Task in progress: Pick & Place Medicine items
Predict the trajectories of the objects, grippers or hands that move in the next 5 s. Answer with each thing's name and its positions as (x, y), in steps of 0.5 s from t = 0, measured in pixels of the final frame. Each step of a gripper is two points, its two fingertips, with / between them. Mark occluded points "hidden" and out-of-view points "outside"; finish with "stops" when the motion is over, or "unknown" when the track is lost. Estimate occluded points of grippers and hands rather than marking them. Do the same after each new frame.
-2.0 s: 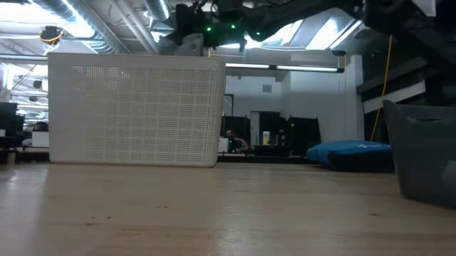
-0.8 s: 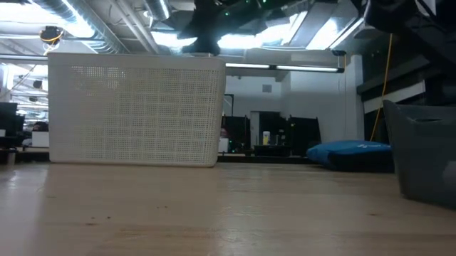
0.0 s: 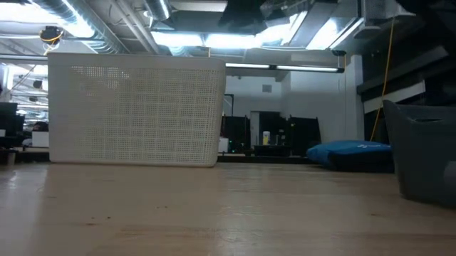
left gripper: outside (185, 48)/(178, 48) (159, 74)/(152, 76) (157, 77)/(149, 80) (172, 63)/(165, 65) outside outside outside outside (140, 9)/(122, 58) (140, 28)/(116, 70)
right gripper: (220, 23)/(232, 30) outside outside outside outside outside outside outside outside (373, 22)/(401, 46) (359, 56)/(386, 79)

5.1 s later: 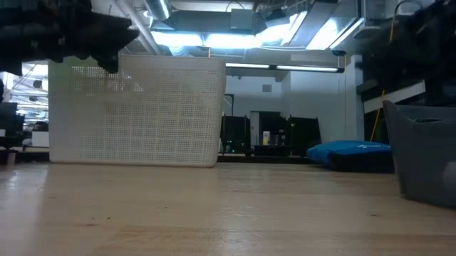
left gripper: (140, 33)/(114, 73) (142, 68)/(110, 91) (120, 31)/(99, 72) (119, 41)/(97, 77) (118, 50)/(95, 82) (117, 59)/(93, 87) stops
right gripper: (356, 65)/(383, 87) (352, 75)/(381, 97) (352, 81)/(381, 100) stops

